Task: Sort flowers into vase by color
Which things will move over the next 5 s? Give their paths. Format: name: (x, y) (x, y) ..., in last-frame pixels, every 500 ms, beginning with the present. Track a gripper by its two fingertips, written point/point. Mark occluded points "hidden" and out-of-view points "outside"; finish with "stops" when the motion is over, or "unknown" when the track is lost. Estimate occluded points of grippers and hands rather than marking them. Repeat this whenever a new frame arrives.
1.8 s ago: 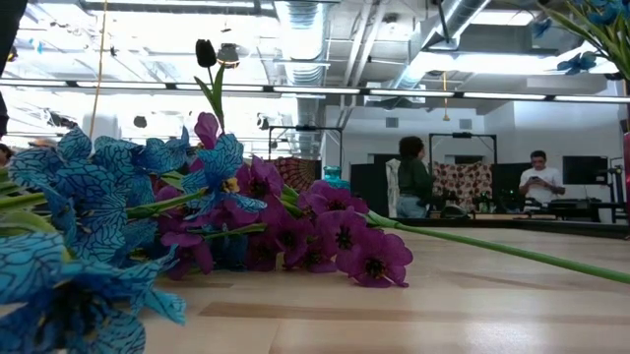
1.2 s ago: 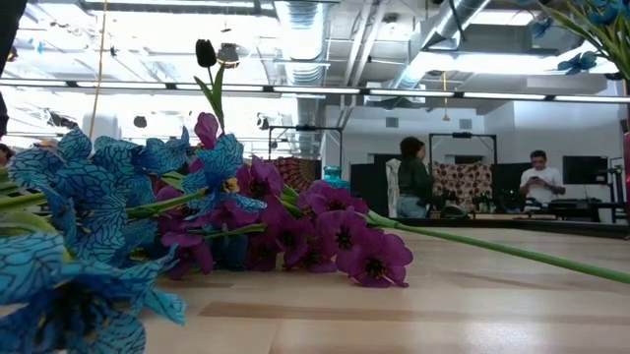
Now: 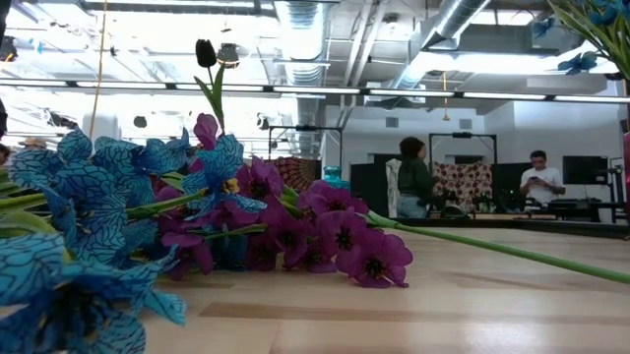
robot's left gripper: outside outside (385, 5)/(385, 5) (384, 30)/(384, 30) (385, 27)/(385, 27) stops
robot's right gripper: outside outside outside outside outside outside/(521, 2) (521, 11)/(520, 15) outside/(522, 0) outside outside outside

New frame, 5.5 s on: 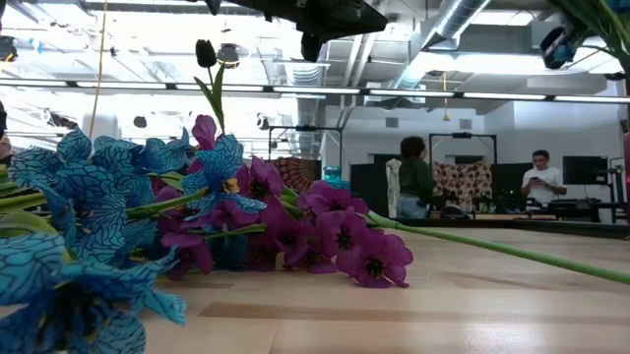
blue flower bunch: (594, 14) (576, 15) (546, 22) (536, 28) (535, 33) (545, 31) (556, 28) (544, 33) (515, 47) (506, 54) (502, 57)
blue flower bunch: (610, 36) (611, 38) (611, 41) (610, 43) (610, 44) (611, 45) (611, 47) (599, 49) (580, 53) (565, 58) (556, 61)
red glass vase: (627, 185) (627, 185) (627, 185) (626, 185) (628, 185) (624, 185) (619, 186) (605, 186) (585, 188) (562, 189) (556, 190)
robot's right gripper: outside (538, 8)/(535, 12) (532, 27)/(529, 31) (530, 36)/(527, 40) (533, 48)/(530, 51) (549, 32)/(545, 36) (552, 23)/(548, 26) (538, 42)/(534, 44) (516, 67)/(513, 69) (505, 74)/(504, 75) (501, 78)/(500, 80)

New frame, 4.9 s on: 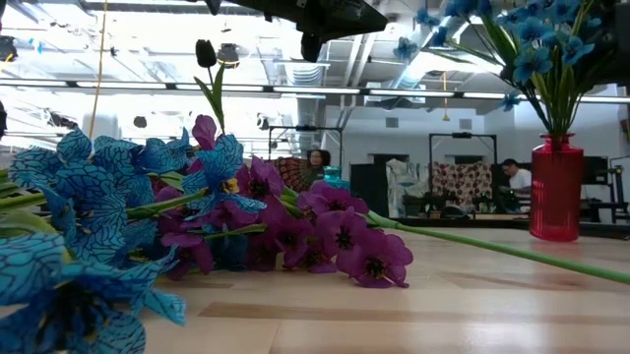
blue flower bunch: (502, 56) (504, 58) (506, 60) (507, 63) (509, 65) (511, 65) (513, 66) (515, 70) (517, 73) stops
blue flower bunch: (557, 61) (552, 62) (546, 63) (539, 63) (540, 63) (545, 63) (550, 64) (554, 66) stops
robot's right gripper: (502, 74)/(501, 76) (499, 84)/(498, 86) (499, 88)/(498, 89) (499, 90)/(498, 93) (499, 90)/(498, 95) (506, 88)/(505, 94) (512, 76)/(510, 86) (521, 62)/(519, 76) (528, 43)/(525, 60) (554, 23)/(549, 43) (576, 6)/(561, 33)

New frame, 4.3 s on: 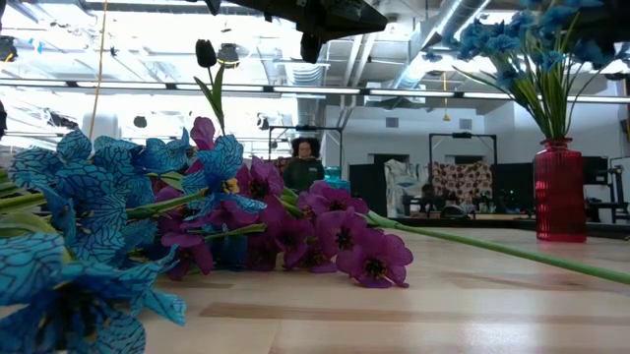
black tulip with long green stem: (413, 229) (413, 229) (413, 229) (413, 229) (413, 229) (413, 229) (413, 229) (413, 229) (413, 230) (416, 228) (418, 191)
purple flower stem: (285, 222) (285, 222) (285, 222) (285, 222) (285, 222) (285, 222) (285, 222) (285, 222) (286, 223) (289, 222) (302, 212)
robot's left gripper: (386, 24)/(386, 24) (385, 26)/(385, 26) (384, 33)/(386, 24) (364, 64)/(376, 40) (379, 103)/(398, 79) (424, 154)/(449, 132) (398, 214)/(426, 199) (388, 227)/(411, 215) (371, 235)/(393, 225) (383, 229)/(389, 226) (392, 201)/(393, 200)
robot's right gripper: (541, 28)/(537, 47) (569, 13)/(557, 37) (576, 6)/(560, 33) (576, 7)/(560, 33) (575, 7)/(560, 33) (575, 7)/(560, 33) (575, 7)/(560, 33) (575, 7)/(560, 33) (575, 7)/(560, 33) (576, 12)/(561, 37) (577, 12)/(561, 38)

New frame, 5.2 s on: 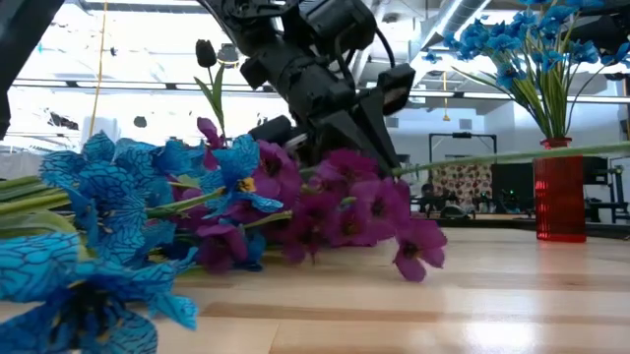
black tulip with long green stem: (418, 168) (397, 195) (379, 214) (373, 230) (379, 238) (379, 240) (374, 247) (376, 248) (379, 237) (374, 127) (369, 18)
purple flower stem: (309, 206) (304, 204) (309, 211) (314, 219) (315, 221) (315, 221) (307, 231) (308, 233) (281, 224) (286, 222) (292, 219)
blue flower bunch: (107, 232) (112, 232) (116, 233) (119, 233) (119, 233) (119, 233) (119, 233) (119, 232) (120, 225) (117, 225) (114, 224)
robot's left gripper: (394, 178)/(396, 176) (393, 168)/(395, 166) (389, 174)/(391, 172) (381, 187)/(391, 176) (392, 184)/(403, 172) (387, 192)/(410, 171) (381, 237)/(404, 227) (385, 254)/(406, 248) (400, 243)/(400, 242) (414, 150)/(414, 150) (379, 21)/(379, 21)

